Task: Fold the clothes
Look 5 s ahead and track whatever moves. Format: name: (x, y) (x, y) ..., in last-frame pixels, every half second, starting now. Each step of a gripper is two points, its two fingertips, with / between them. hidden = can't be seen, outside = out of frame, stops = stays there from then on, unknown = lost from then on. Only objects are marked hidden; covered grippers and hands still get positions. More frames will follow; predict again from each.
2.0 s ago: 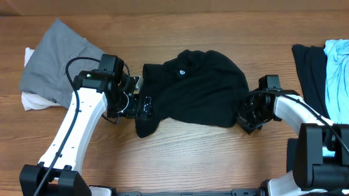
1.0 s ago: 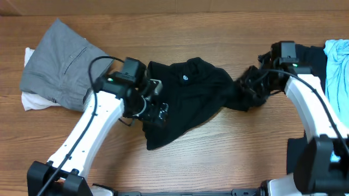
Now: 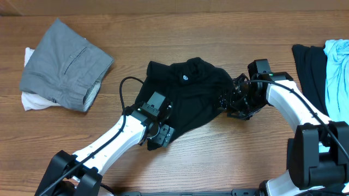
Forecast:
black t-shirt: (184, 96) (185, 95) (188, 93) (190, 89) (187, 92) (185, 93) (186, 93) (195, 99) (201, 102) (197, 102) (195, 103)
robot's left gripper: (146, 130)/(166, 138) (153, 140)/(158, 143) (148, 121)/(148, 121) (136, 115)/(136, 115) (123, 113)/(123, 113) (118, 109)/(118, 109) (119, 108)/(119, 108) (110, 112)/(110, 112) (113, 96)/(113, 96) (121, 102)/(121, 103) (121, 104)/(121, 104)
robot's right gripper: (214, 108)/(227, 115) (214, 108)/(227, 115) (227, 106)/(240, 116) (232, 103)/(246, 112) (246, 102)/(246, 102) (237, 110)/(250, 119) (233, 111)/(233, 111) (267, 98)/(267, 98) (269, 91)/(270, 91) (251, 91)/(262, 97) (236, 99)/(250, 106)

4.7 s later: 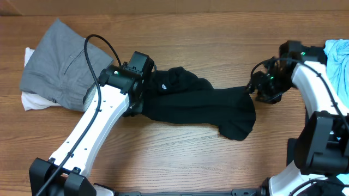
black t-shirt: (195, 103) (195, 103) (195, 103) (200, 102) (205, 99) (200, 102) (198, 102) (197, 102) (197, 102) (197, 102) (201, 101)
robot's left gripper: (121, 104)/(121, 104) (121, 104)/(121, 104) (121, 105)/(122, 105) (121, 104)/(121, 104) (132, 92)/(132, 92) (135, 110)/(145, 111) (139, 116)/(151, 119) (152, 112)/(166, 121) (126, 101)/(142, 106) (136, 90)/(154, 97) (152, 114)/(164, 122)
robot's right gripper: (243, 93)/(255, 99) (234, 102)/(243, 107) (240, 98)/(241, 99) (261, 99)/(261, 99) (286, 85)/(286, 85) (265, 85)/(265, 85) stops

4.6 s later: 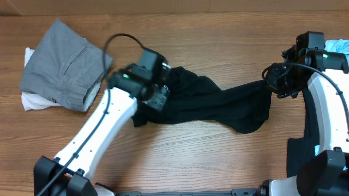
black t-shirt: (197, 102) (202, 101) (206, 100) (210, 99) (195, 106) (190, 125) (223, 77) (234, 1) (209, 52) (204, 74) (206, 75)
robot's left gripper: (144, 91)/(161, 99) (152, 112)/(164, 120) (155, 117)/(155, 117) (145, 70)/(145, 71) (102, 70)/(102, 70) (69, 102)/(70, 102) (155, 5)/(155, 5) outside (146, 57)/(151, 61) (138, 78)/(151, 86) (134, 74)/(162, 84)
robot's right gripper: (265, 87)/(265, 87) (265, 87)/(265, 87) (265, 87)/(265, 87) (284, 84)/(284, 84) (325, 77)/(325, 77) (331, 85)/(331, 85) (295, 1)/(295, 1) (337, 4)/(337, 4) (286, 65)/(287, 65) (274, 82)/(296, 95) (266, 78)/(288, 94)

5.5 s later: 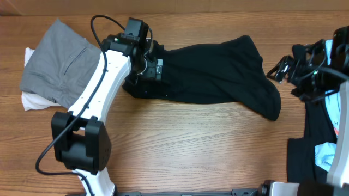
black t-shirt: (206, 75) (204, 76) (201, 76) (201, 78) (200, 82) (200, 85) (200, 85) (200, 85) (199, 87) (198, 91) (198, 95)
robot's left gripper: (137, 74)/(159, 74) (159, 75)/(159, 75) (137, 78)/(139, 78) (136, 103)/(138, 103) (131, 107)/(135, 107) (126, 110)/(131, 109) (134, 125)/(149, 123) (136, 129)/(149, 128) (145, 129)/(145, 129) (138, 148)/(138, 148) (130, 163)/(130, 163)
robot's right gripper: (265, 78)/(290, 93) (254, 86)/(280, 99) (257, 76)/(282, 88) (252, 109)/(269, 121) (244, 120)/(254, 130) (267, 133)/(267, 133) (290, 122)/(290, 122) stops

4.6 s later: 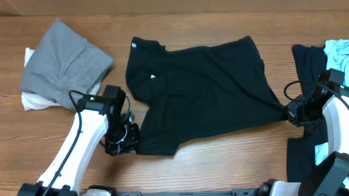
black t-shirt: (198, 93) (198, 96) (198, 99) (198, 99) (198, 100) (198, 100) (198, 100) (198, 100) (197, 100) (195, 100) (193, 101)
robot's left gripper: (136, 153)/(136, 153) (129, 164)/(129, 164) (121, 167)/(136, 162) (137, 93)/(153, 92) (156, 89)/(165, 90) (150, 91)/(159, 93) (156, 95)/(156, 95) (138, 106)/(138, 106) (113, 136)/(113, 136) (111, 110)/(125, 106) (130, 108)/(130, 108)
robot's right gripper: (289, 120)/(289, 120) (289, 120)/(289, 120) (290, 120)/(290, 120) (286, 116)/(293, 123) (280, 110)/(299, 130) stops

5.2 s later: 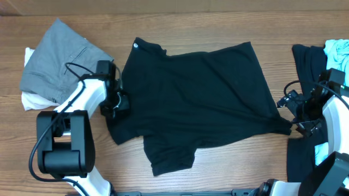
black t-shirt: (192, 101) (191, 102) (189, 102) (189, 102) (189, 102) (190, 102) (198, 99) (202, 97) (202, 97) (183, 84) (179, 81)
robot's left gripper: (123, 112)/(123, 112) (103, 78)/(107, 77) (129, 75)/(132, 74) (147, 81)/(151, 81) (141, 75)/(148, 75) (140, 79)/(147, 80) (137, 78)/(151, 79) (153, 67)/(155, 67) (157, 66)/(157, 66) (126, 53)/(126, 53) (130, 41)/(139, 39)
robot's right gripper: (278, 107)/(297, 128) (270, 109)/(272, 111) (252, 94)/(252, 94) (255, 79)/(255, 79) (268, 54)/(268, 54) (236, 60)/(236, 60) (259, 57)/(259, 57) (262, 52)/(268, 57) (267, 29)/(275, 32) (256, 40)/(265, 44) (253, 86)/(265, 93)

